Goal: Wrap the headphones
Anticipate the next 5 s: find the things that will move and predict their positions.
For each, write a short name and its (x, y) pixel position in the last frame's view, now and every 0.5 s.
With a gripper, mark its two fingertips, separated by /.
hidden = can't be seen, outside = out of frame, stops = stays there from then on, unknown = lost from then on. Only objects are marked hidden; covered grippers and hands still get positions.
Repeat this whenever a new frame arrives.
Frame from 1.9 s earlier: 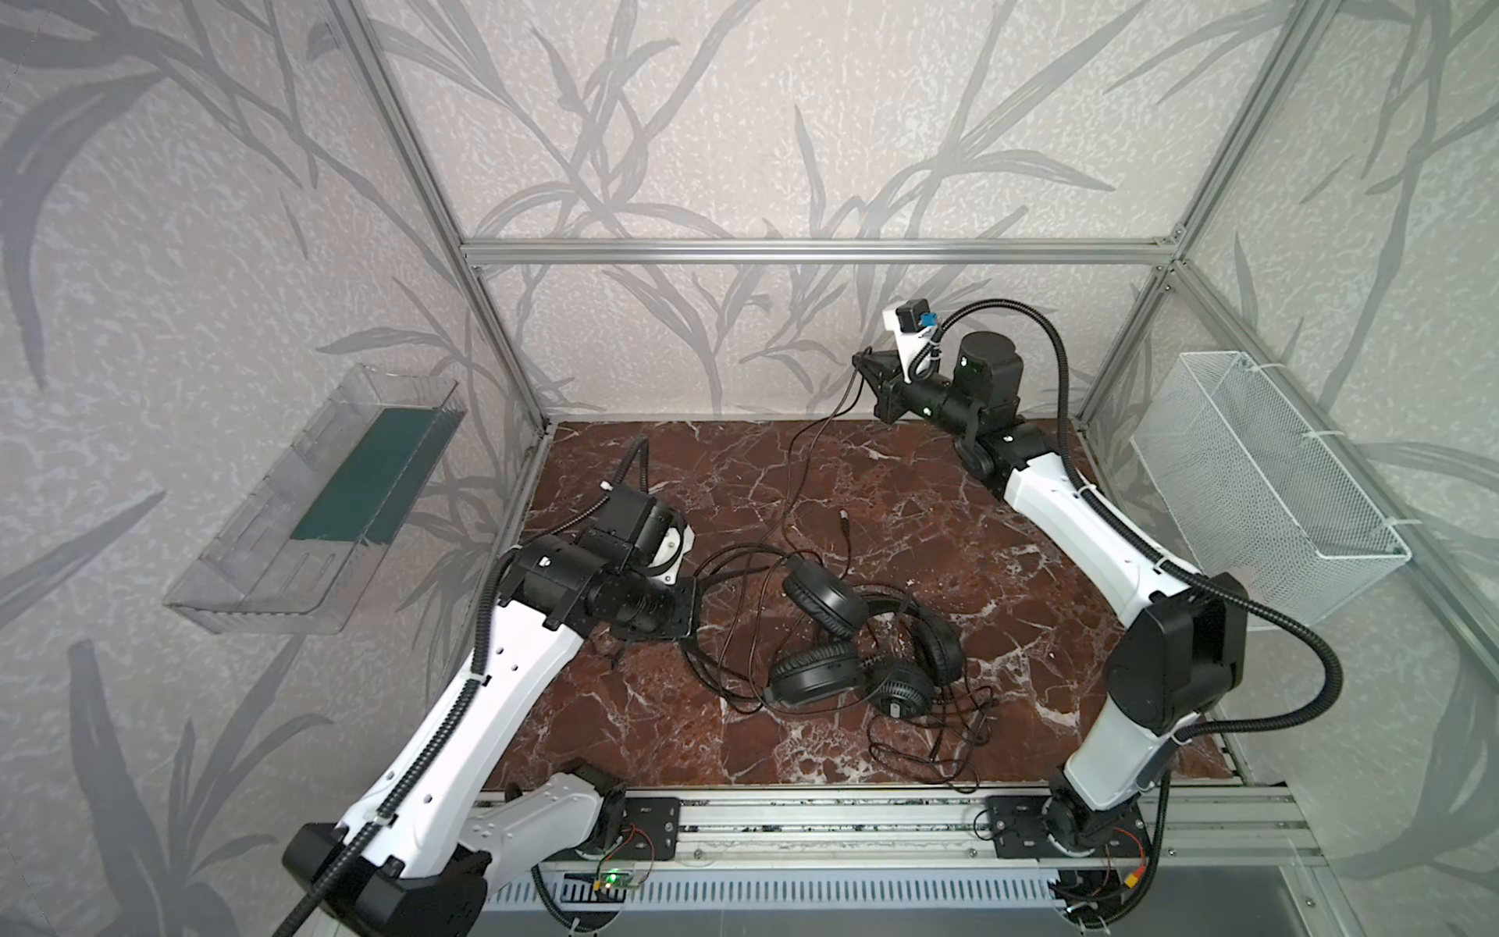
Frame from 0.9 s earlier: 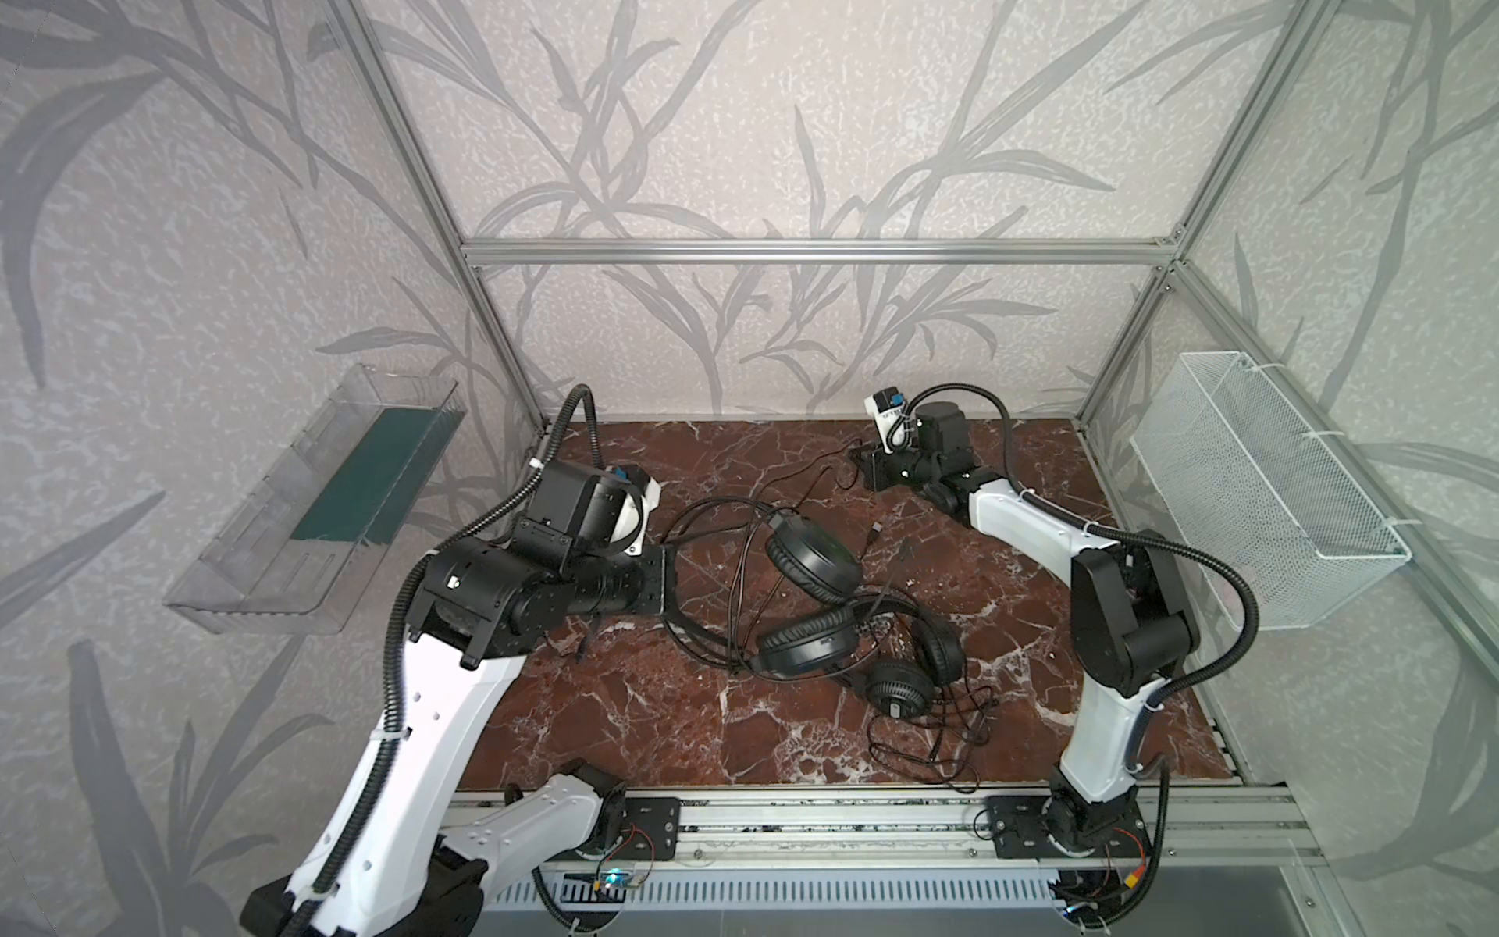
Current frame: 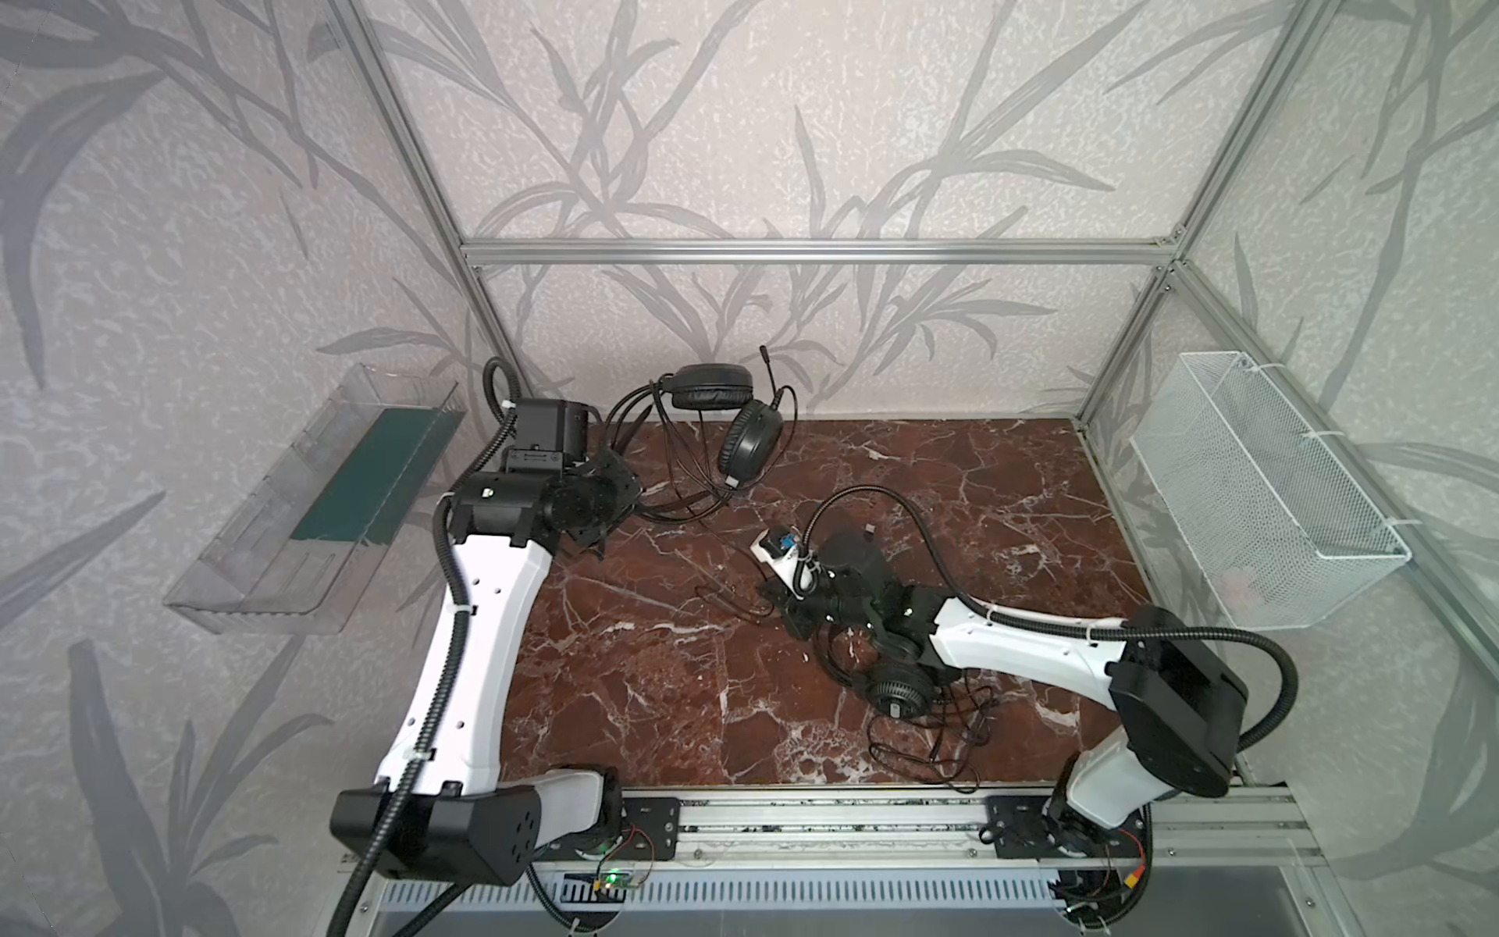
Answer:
black headphones with cable: (707, 438) (714, 494) (721, 563) (728, 594) (734, 601) stops
left gripper: (628, 476)/(632, 490) (637, 515)/(642, 529) (647, 566)/(650, 580) (654, 589)/(657, 603) (660, 594)/(662, 608) stops
right gripper: (764, 588)/(766, 595) (785, 632)/(787, 640) (756, 654)/(758, 661) (745, 680)/(747, 687) (745, 707)/(747, 714) (741, 701)/(746, 711) (734, 642)/(747, 662) (774, 660)/(790, 681) (798, 716)/(816, 736) (774, 744)/(790, 762) (732, 750)/(744, 765)

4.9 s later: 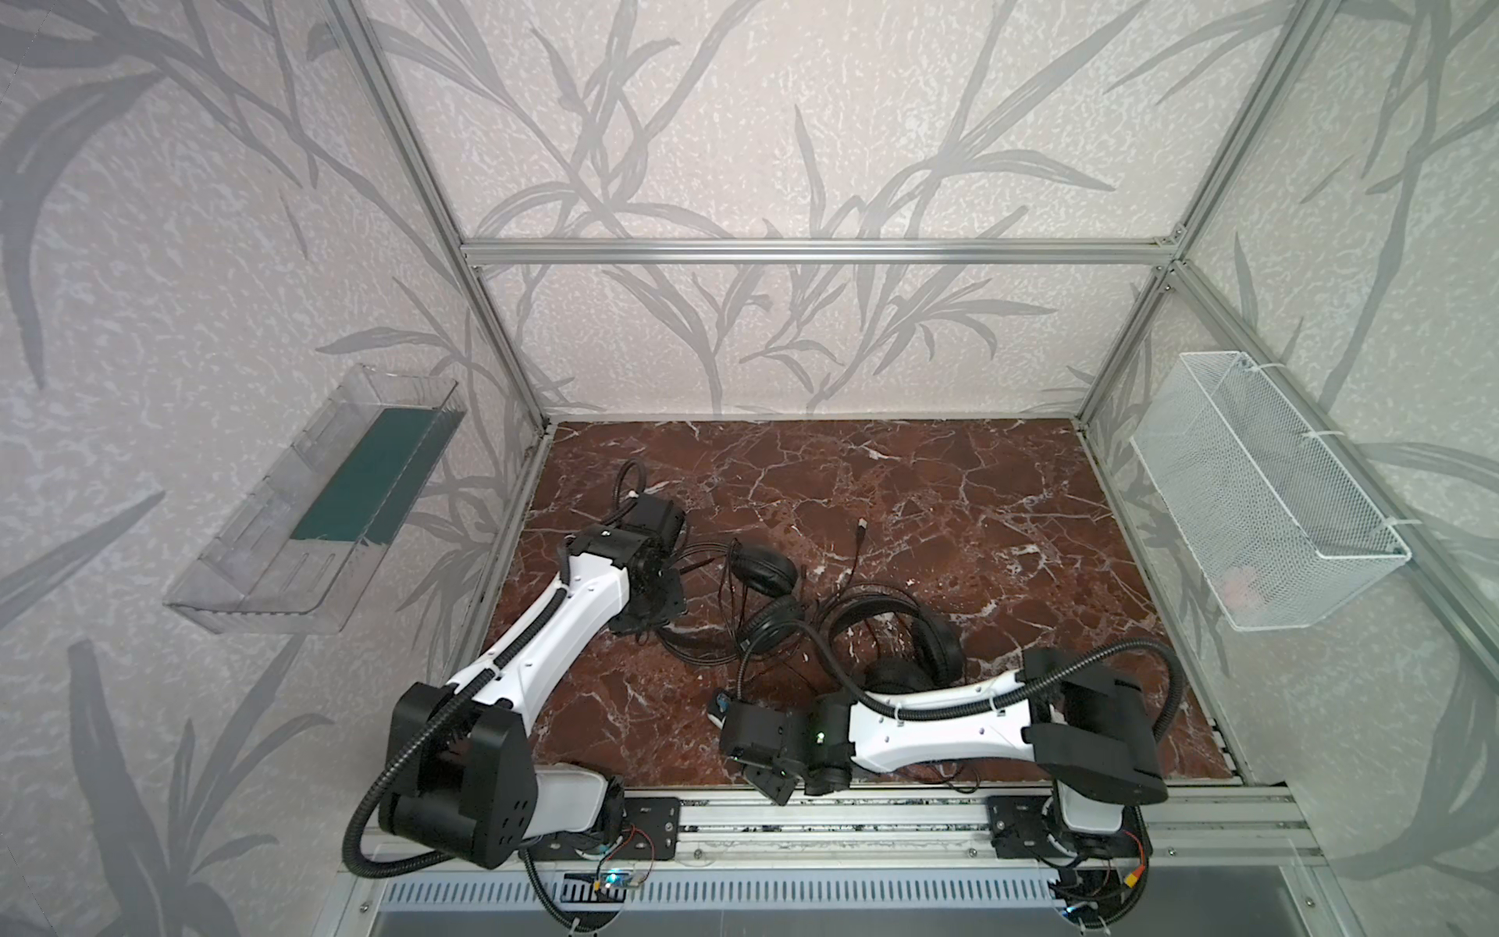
black headphones with cable: (740, 604) (740, 604) (746, 609) (768, 624) (789, 630) (811, 639) (818, 639) (824, 659) (825, 664) (826, 652) (821, 637)
left gripper: (668, 597)/(670, 611) (668, 597)/(670, 611) (672, 601)/(674, 615) (690, 612)/(690, 626) (706, 619)/(706, 633) (727, 628)/(727, 642) (735, 626)/(735, 640) (735, 640)/(733, 654) (731, 643)/(728, 657) (727, 632)/(724, 646) (720, 622)/(718, 636)
right gripper: (731, 750)/(745, 766) (734, 767)/(738, 774) (731, 794)/(733, 801) (724, 727)/(726, 734) (692, 582)/(694, 589) (722, 460)/(725, 467) (768, 435)/(770, 442) (795, 421)/(797, 429) (806, 421)/(809, 428) (808, 436)/(811, 443) (803, 445)/(805, 452)

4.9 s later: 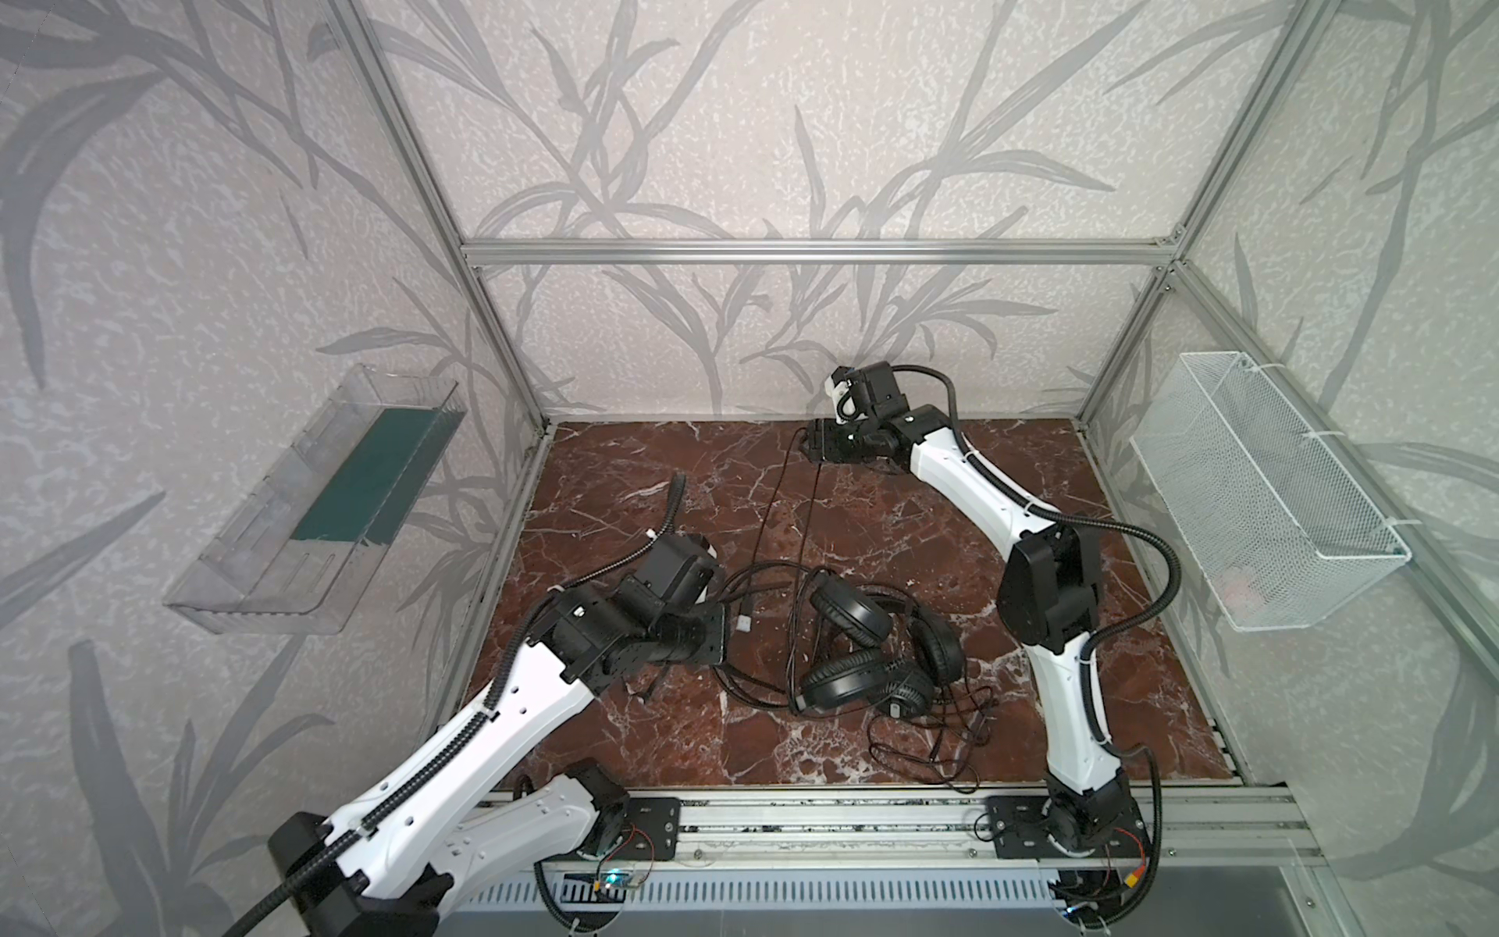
black headphones with cable: (822, 642) (817, 625) (817, 639) (813, 658) (787, 652) stops
left gripper: (721, 625)/(719, 640) (714, 614)/(714, 628) (712, 619)/(712, 633) (708, 630)/(706, 644) (686, 628)/(684, 642) stops
right gripper: (803, 438)/(806, 445) (801, 464)/(803, 471) (798, 462)/(800, 470) (822, 503)/(824, 520) (859, 526)/(854, 554) (857, 539)/(871, 567) (825, 584)/(826, 650) (737, 637)/(750, 684) (744, 654)/(753, 676) (751, 639)/(756, 647) (798, 531)/(802, 538)

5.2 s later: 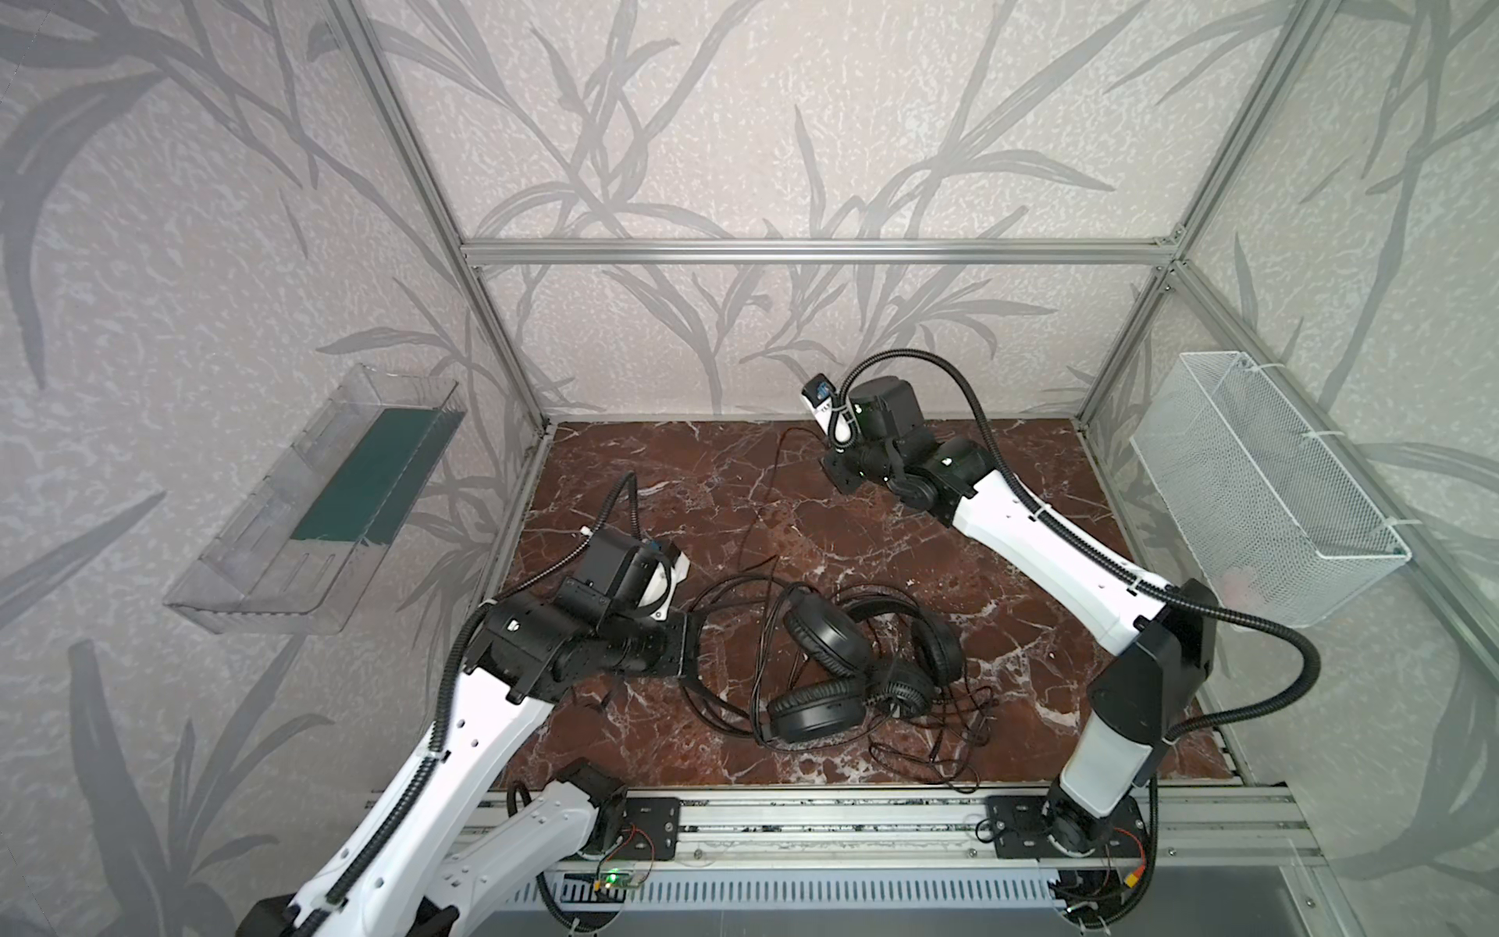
black headphones with cable: (792, 661) (773, 596) (740, 504) (728, 487) (726, 508) (753, 545) (776, 585) (787, 610) (789, 599) (792, 555) (765, 533)
left gripper: (693, 637)/(691, 651) (673, 582)/(672, 597) (647, 508)/(649, 525) (649, 499)/(651, 513) (649, 506)/(651, 520) (681, 531)/(681, 545) (698, 568)/(698, 582) (692, 601)/(692, 617) (682, 596)/(683, 612) (682, 560)/(686, 576) (663, 555)/(670, 571)
right gripper: (827, 466)/(831, 473) (856, 528)/(859, 535) (871, 604)/(874, 611) (848, 649)/(850, 656) (831, 630)/(834, 637) (800, 541)/(802, 548) (780, 427)/(782, 434) (775, 380)/(778, 386) (784, 432)/(786, 437) (808, 476)/(810, 483) (821, 487)/(824, 494)

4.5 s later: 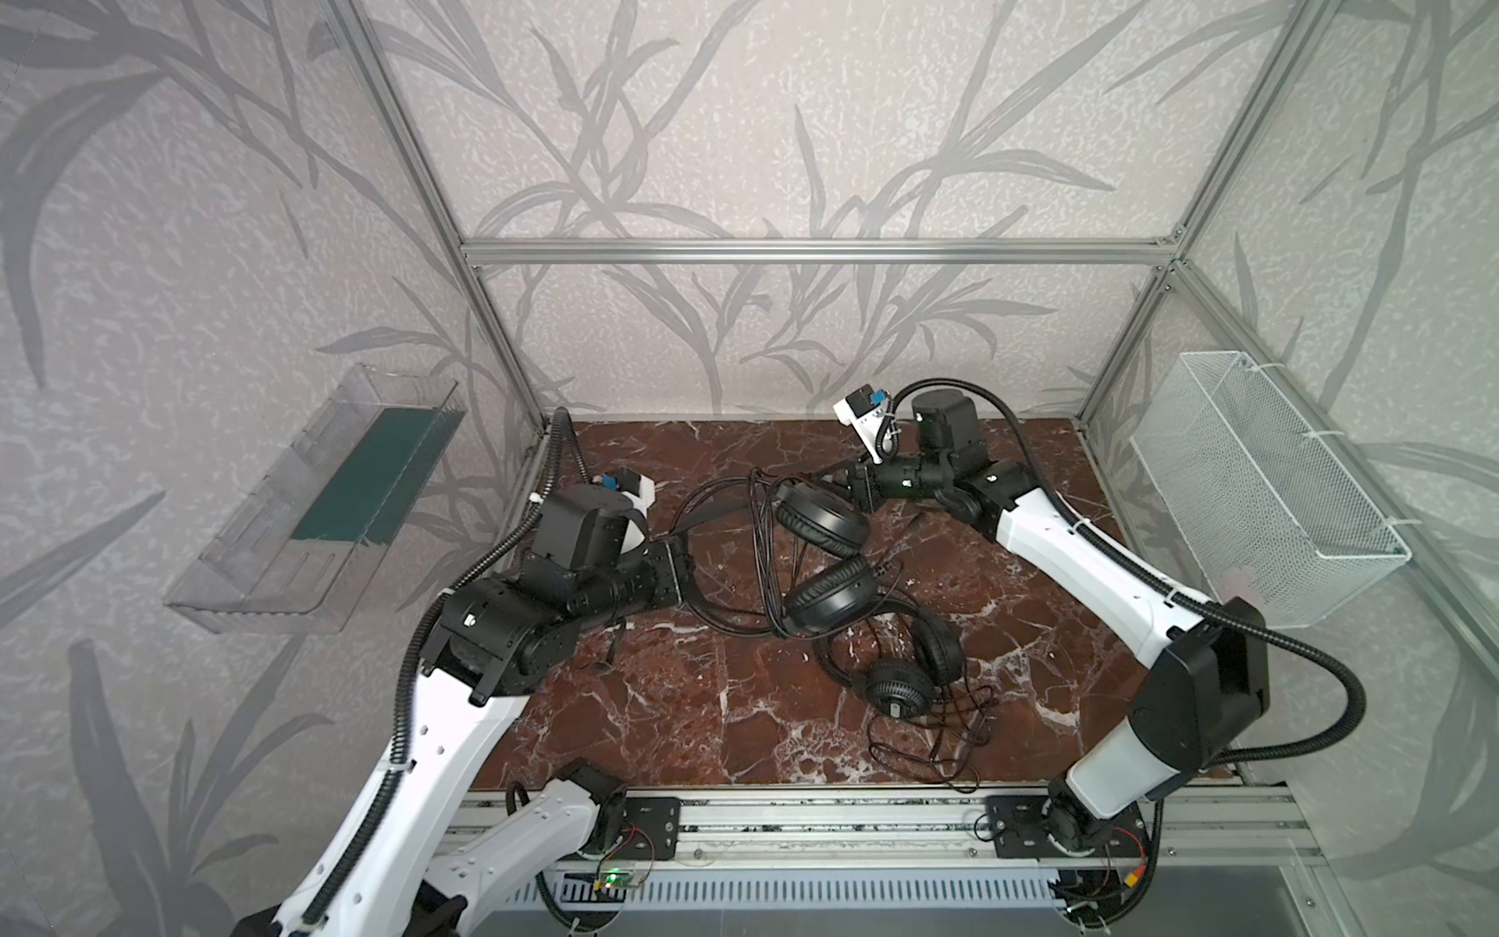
black headphones with cable: (792, 555) (765, 533) (749, 530) (736, 548) (736, 552) (751, 546) (752, 546) (746, 574) (740, 590) (738, 581) (740, 576)
left gripper: (682, 560)/(686, 576) (663, 555)/(670, 571) (657, 563)/(664, 578) (654, 583)/(661, 597) (654, 587)/(661, 601) (661, 583)/(668, 597) (663, 583)/(670, 597) (668, 606)/(676, 620) stops
right gripper: (808, 476)/(810, 483) (821, 487)/(824, 494) (827, 502)/(829, 509) (820, 521)/(822, 528) (818, 532)/(820, 539) (821, 518)/(824, 525) (815, 519)/(817, 526) (800, 559)/(802, 566) (771, 583)/(775, 590) (759, 600)/(766, 611) (806, 583)/(822, 611)

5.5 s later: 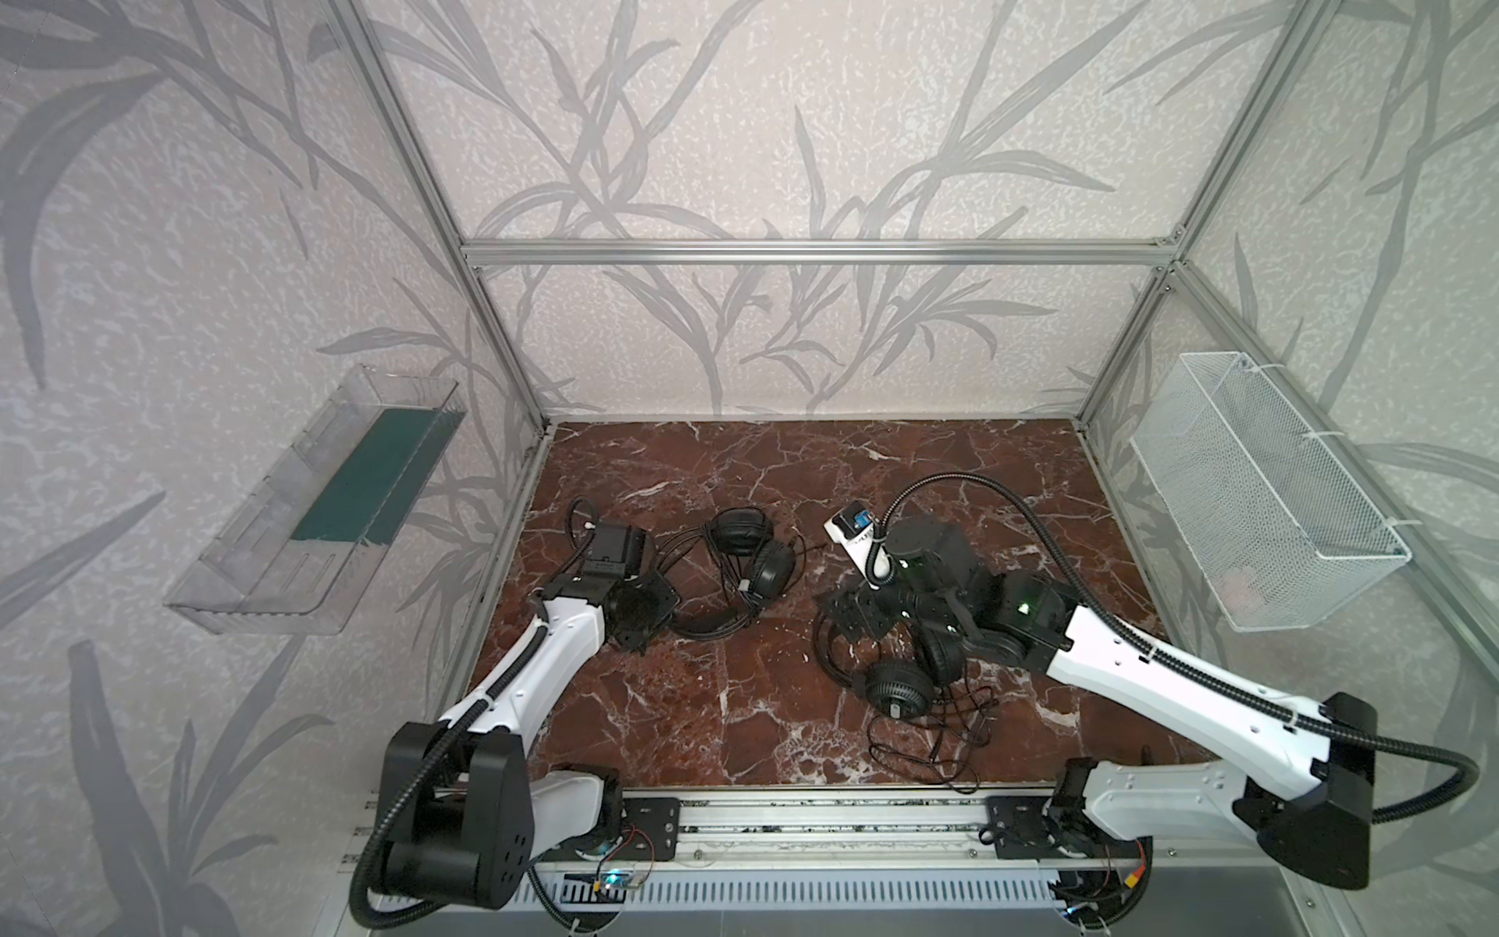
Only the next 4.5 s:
left gripper: (663, 600)/(670, 614) (656, 600)/(663, 614) (652, 598)/(664, 621) (649, 594)/(667, 629) (651, 585)/(666, 625) (640, 568)/(664, 609) (654, 572)/(677, 616) (709, 556)/(717, 608) (764, 535)/(764, 587) (813, 540)/(805, 587)
right gripper: (822, 602)/(843, 630) (822, 604)/(843, 632) (822, 606)/(843, 634) (822, 607)/(843, 635) (822, 612)/(841, 640) (869, 611)/(885, 647) (924, 611)/(931, 656) (963, 621)/(960, 668) (985, 614)/(982, 661) (995, 618)/(1001, 669)

